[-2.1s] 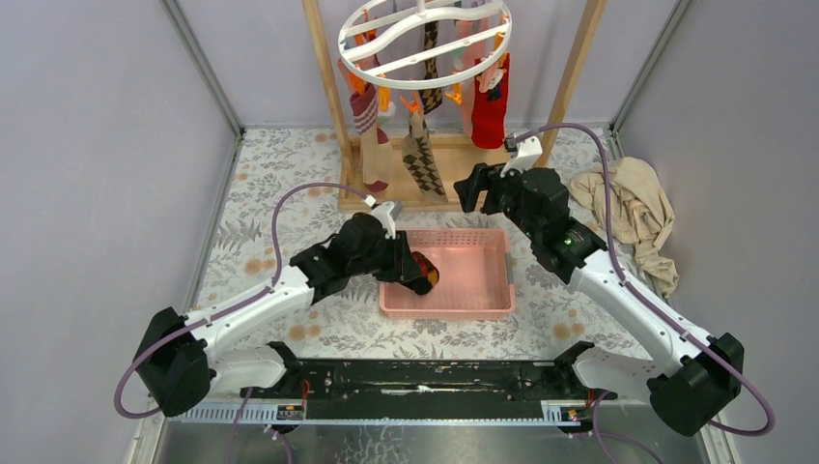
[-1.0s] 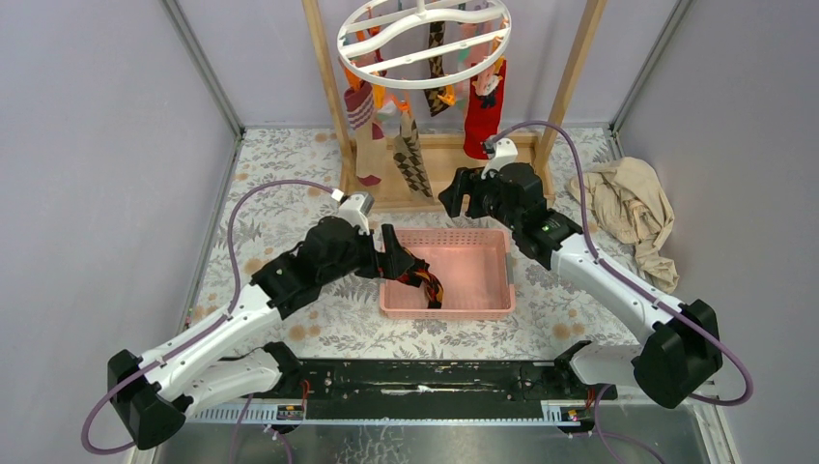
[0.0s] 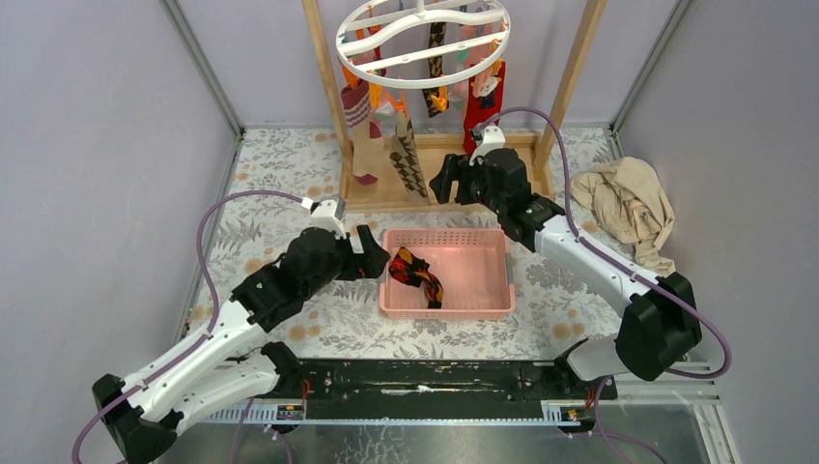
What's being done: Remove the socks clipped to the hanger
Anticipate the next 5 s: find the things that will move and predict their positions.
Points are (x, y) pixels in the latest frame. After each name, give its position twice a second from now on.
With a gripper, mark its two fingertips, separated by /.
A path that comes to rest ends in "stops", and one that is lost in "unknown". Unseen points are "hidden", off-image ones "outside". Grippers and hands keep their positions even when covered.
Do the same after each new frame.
tan and brown argyle sock: (407, 160) (403, 160) (399, 159) (403, 158) (426, 155) (432, 170) (433, 179) (433, 179) (428, 179) (422, 178) (413, 178)
robot's left gripper: (357, 257)/(391, 257) (354, 257)/(389, 255) (357, 260)/(392, 257) (357, 259)/(392, 256) (360, 252)/(395, 249) (372, 234)/(406, 232) (375, 221)/(408, 218) (381, 214)/(414, 210) (393, 226)/(422, 226) (416, 227)/(427, 228) (420, 231)/(420, 231)
robot's right gripper: (431, 182)/(459, 179) (417, 179)/(444, 174) (402, 179)/(424, 173) (399, 179)/(405, 177) (411, 171)/(413, 171) (417, 204)/(420, 203) (420, 213)/(422, 212) (419, 211)/(421, 211) (410, 208)/(412, 208) (408, 211)/(409, 210) (409, 213)/(417, 211)

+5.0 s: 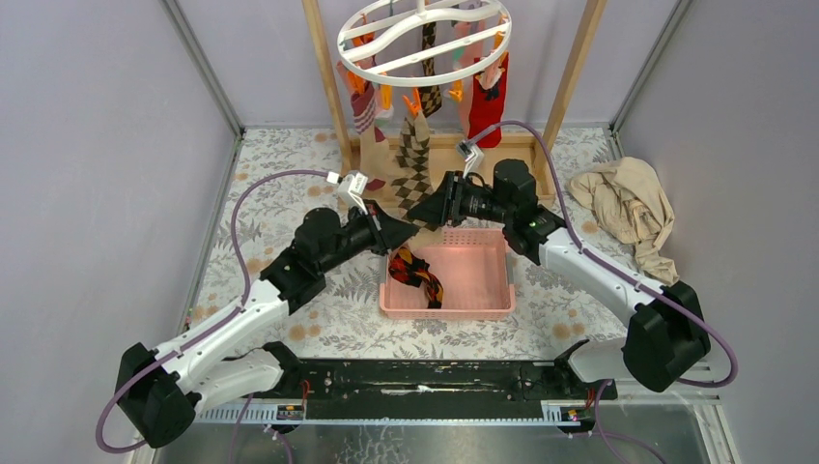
robot's right gripper: (408, 213)/(415, 211) (435, 190)/(458, 183) (437, 149)/(459, 140) (420, 119)/(441, 112) (410, 107)/(432, 99) (397, 110)/(422, 100) (391, 106)/(417, 96) (388, 102)/(415, 93) (388, 98)/(416, 89) (390, 91)/(415, 83) (392, 87)/(423, 78)

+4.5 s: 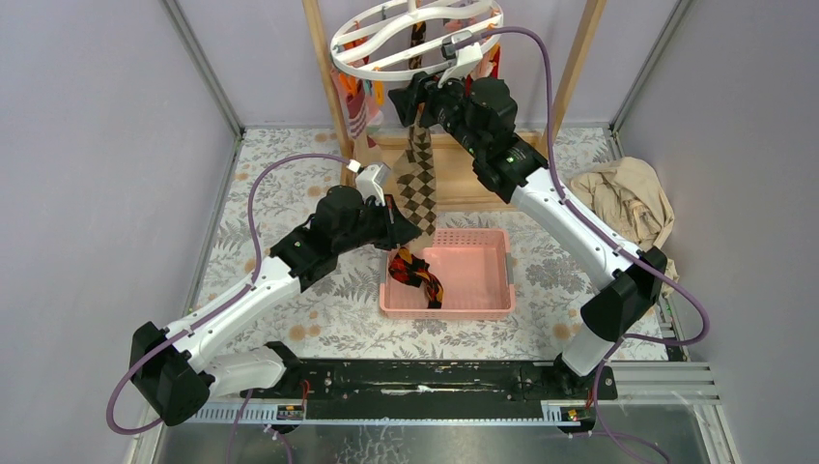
robot's right gripper: (390, 91)/(415, 83) (392, 87)/(423, 78) (399, 95)/(437, 83) (406, 87)/(436, 77) (400, 93)/(428, 81) (393, 92)/(422, 80) (401, 86)/(422, 78) (399, 86)/(427, 76) (402, 90)/(442, 77) (409, 83)/(439, 72) (399, 92)/(433, 79)

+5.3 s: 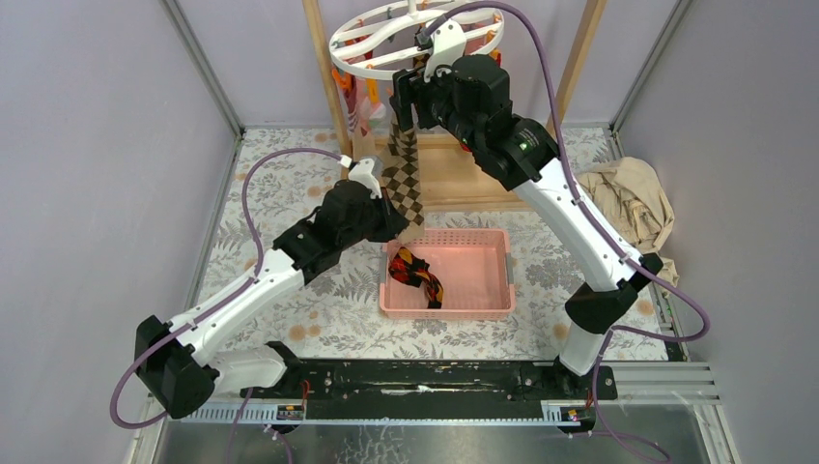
tan and brown argyle sock: (403, 177) (403, 177) (405, 178) (406, 178) (406, 178) (407, 177) (408, 172) (415, 169) stops
robot's left gripper: (409, 224)/(410, 224) (407, 223)/(408, 223) (407, 223)/(407, 223) (407, 224)/(407, 224) (407, 224)/(407, 224) (405, 223)/(405, 223) (408, 217)/(409, 217) (417, 210)/(417, 210) stops
robot's right gripper: (391, 98)/(426, 84) (385, 101)/(419, 87) (381, 91)/(416, 78) (383, 90)/(409, 82) (376, 96)/(410, 86) (404, 111)/(448, 102) (434, 105)/(473, 102) (417, 100)/(455, 95) (395, 102)/(435, 92) (396, 95)/(437, 87) (394, 91)/(432, 84)

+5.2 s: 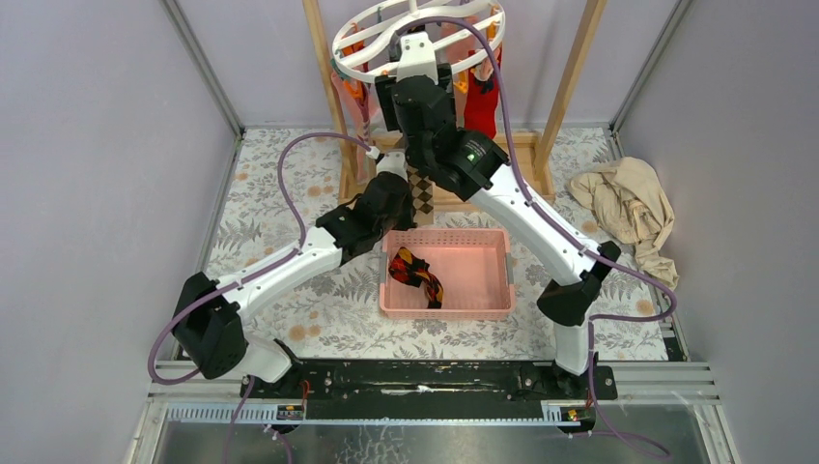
tan and brown argyle sock: (418, 169) (418, 171) (419, 185) (420, 208) (435, 220) (465, 240) (468, 275) (460, 285) stops
robot's left gripper: (417, 213)/(417, 213) (416, 213)/(416, 213) (416, 214)/(416, 214) (416, 217)/(416, 217) (437, 217)/(437, 217) (469, 242)/(469, 242) (474, 268)/(475, 269) (438, 261)/(469, 268) (388, 220)/(425, 223) (332, 223)/(369, 213) (318, 234)/(353, 221)
robot's right gripper: (400, 96)/(437, 90) (410, 84)/(445, 81) (415, 88)/(426, 87) (405, 103)/(446, 98) (453, 136)/(498, 135) (483, 148)/(528, 150) (490, 153)/(534, 156) (485, 162)/(528, 164) (456, 185)/(494, 183) (397, 200)/(429, 191) (358, 173)/(392, 163)

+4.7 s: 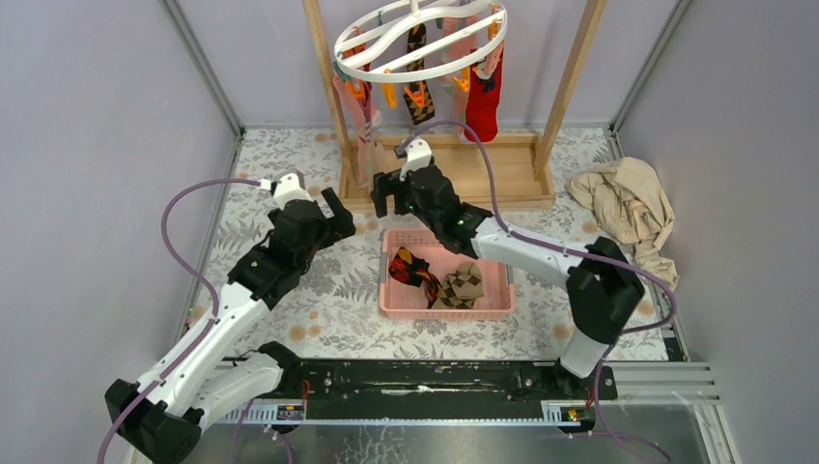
beige sock with maroon stripes: (370, 138) (370, 138) (372, 138) (386, 138) (412, 140) (448, 142) (475, 137) (502, 130) (508, 125) (494, 132) (472, 145)
robot's left gripper: (318, 229)/(354, 216) (318, 235)/(353, 222) (320, 236)/(354, 223) (322, 237)/(357, 224) (325, 238)/(360, 226) (327, 239)/(362, 227) (330, 239)/(364, 228) (342, 235)/(375, 225) (347, 232)/(380, 223) (366, 232)/(398, 226) (382, 231)/(414, 230)
robot's right gripper: (373, 192)/(406, 181) (356, 168)/(390, 160) (367, 165)/(379, 163) (398, 164)/(404, 163) (433, 160)/(438, 160) (467, 150)/(471, 151) (495, 143)/(498, 144) (521, 138)/(524, 139) (531, 135)/(533, 137) (511, 143)/(513, 144) (483, 158)/(484, 159)

